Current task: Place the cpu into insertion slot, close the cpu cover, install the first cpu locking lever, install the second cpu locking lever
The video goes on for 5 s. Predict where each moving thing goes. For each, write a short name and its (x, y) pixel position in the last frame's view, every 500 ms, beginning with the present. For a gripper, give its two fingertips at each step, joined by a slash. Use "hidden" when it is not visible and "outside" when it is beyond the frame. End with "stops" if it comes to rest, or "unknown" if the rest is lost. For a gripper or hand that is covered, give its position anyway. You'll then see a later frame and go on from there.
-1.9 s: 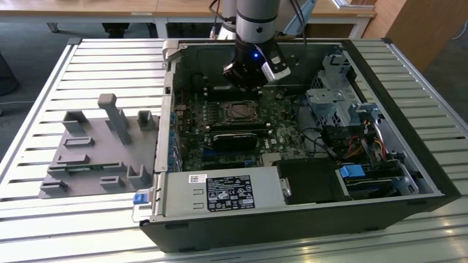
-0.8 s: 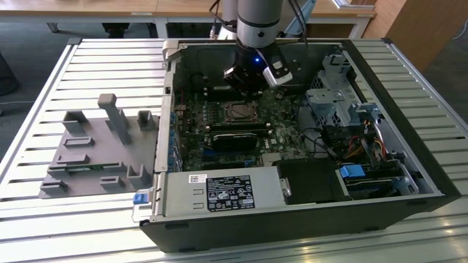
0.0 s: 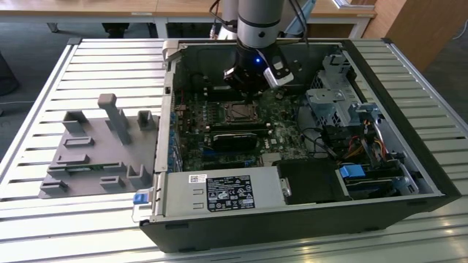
gripper: (251, 114)/(251, 114) (252, 113)/(251, 113) (253, 116)/(252, 116) (254, 122)/(254, 122) (253, 123)/(253, 123) (254, 126)/(253, 126) (252, 128)/(252, 128) (245, 129)/(245, 129) stops

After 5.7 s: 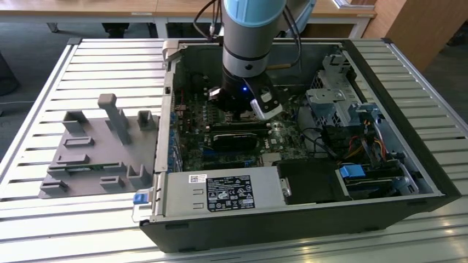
gripper: (240, 132)/(240, 132) (238, 134)/(238, 134) (238, 136)/(237, 136) (237, 136)/(237, 136) (235, 136)/(235, 136) (232, 136)/(232, 136) stops

